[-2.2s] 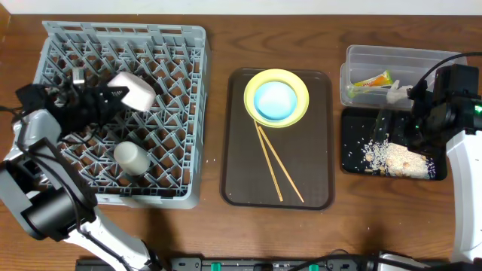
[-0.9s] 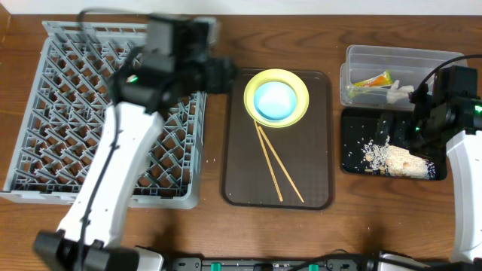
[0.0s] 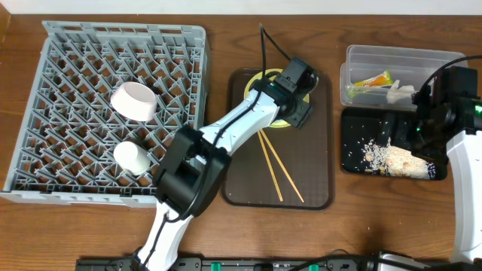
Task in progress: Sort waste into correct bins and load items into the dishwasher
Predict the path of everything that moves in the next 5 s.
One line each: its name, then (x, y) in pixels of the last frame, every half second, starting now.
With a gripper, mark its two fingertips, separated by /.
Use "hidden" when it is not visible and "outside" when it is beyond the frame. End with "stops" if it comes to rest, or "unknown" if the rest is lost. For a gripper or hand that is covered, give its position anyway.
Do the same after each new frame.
light blue bowl: hidden (264, 93) (239, 84) (214, 74) (189, 66) (170, 68) (163, 75) (162, 81) stops
robot's left gripper: (297, 96)/(315, 109) (286, 99)/(293, 104) (286, 103)/(287, 104) (258, 60)/(260, 61) (200, 41)/(200, 41) (174, 50)/(174, 49) (142, 61)/(144, 52) (129, 56)/(134, 42) (160, 98)/(190, 85) (213, 134)/(246, 126) (243, 142)/(276, 137)

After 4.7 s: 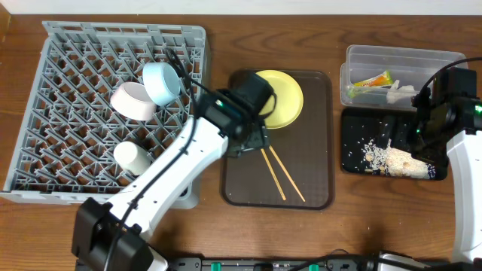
wooden chopstick: (267, 160) (267, 160) (265, 162) (250, 155) (225, 133) (200, 111) (186, 126) stops
robot's left gripper: (234, 138)/(268, 132) (247, 142)/(279, 136) (258, 158)/(286, 156) (258, 166)/(268, 165) (256, 163)/(257, 163) (211, 114)/(212, 114) (187, 116)/(192, 116) (206, 113)/(227, 112) (265, 143)/(287, 142) (269, 155)/(290, 154) (273, 153)/(294, 151)

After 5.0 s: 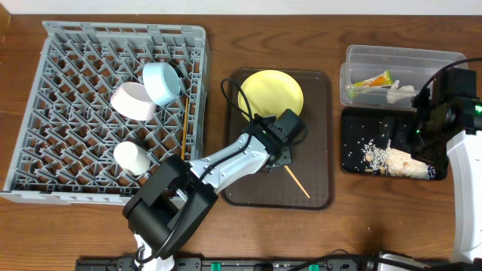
wooden chopstick: (282, 163) (282, 163) (265, 153) (247, 143) (194, 115) (188, 130) (185, 138) stops
robot's left gripper: (273, 153)/(294, 151) (273, 154)/(294, 153) (266, 157)/(270, 157) (253, 142)/(255, 142) (201, 100)/(203, 100) (186, 105)/(198, 107) (200, 80)/(223, 86) (244, 59)/(268, 70) (289, 107)/(305, 125) (285, 115)/(295, 128) (293, 126)/(296, 131)

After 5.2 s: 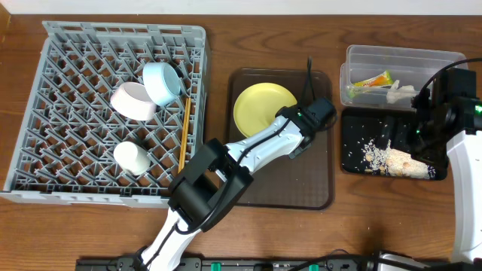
yellow plate: (266, 111) (254, 104) (237, 91) (213, 71) (206, 80) (199, 89) (194, 96) (189, 103) (186, 107) stops
robot's left gripper: (296, 132)/(296, 133) (283, 124)/(284, 125) (278, 109)/(278, 110) (253, 80)/(255, 81) (223, 64)/(224, 64) (217, 62)/(218, 62) (196, 67)/(206, 66) (174, 62)/(199, 60) (185, 102)/(212, 102) (164, 125)/(194, 126) (141, 163)/(182, 169)
robot's right gripper: (377, 142)/(417, 156) (377, 142)/(417, 156) (377, 142)/(417, 156) (377, 142)/(417, 156) (377, 143)/(417, 157) (377, 143)/(417, 157) (377, 144)/(417, 157) (376, 135)/(415, 149) (351, 102)/(389, 107) (351, 121)/(391, 125) (365, 163)/(409, 166)

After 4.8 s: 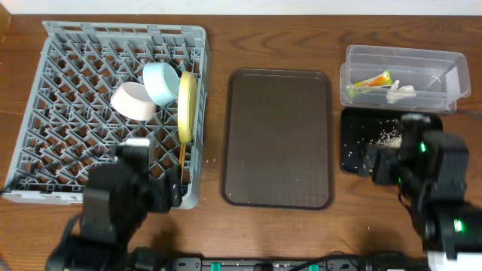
robot's left gripper: (148, 150)/(186, 155) (139, 166)/(180, 171) (139, 165)/(181, 171) (139, 166)/(181, 171) (139, 166)/(181, 171) (139, 166)/(181, 171) (135, 167)/(177, 171) (142, 156)/(178, 157) (140, 147)/(177, 150) stops
robot's right gripper: (360, 143)/(401, 146) (364, 182)/(407, 186) (366, 174)/(410, 176) (359, 150)/(402, 147) (348, 156)/(387, 154) stops

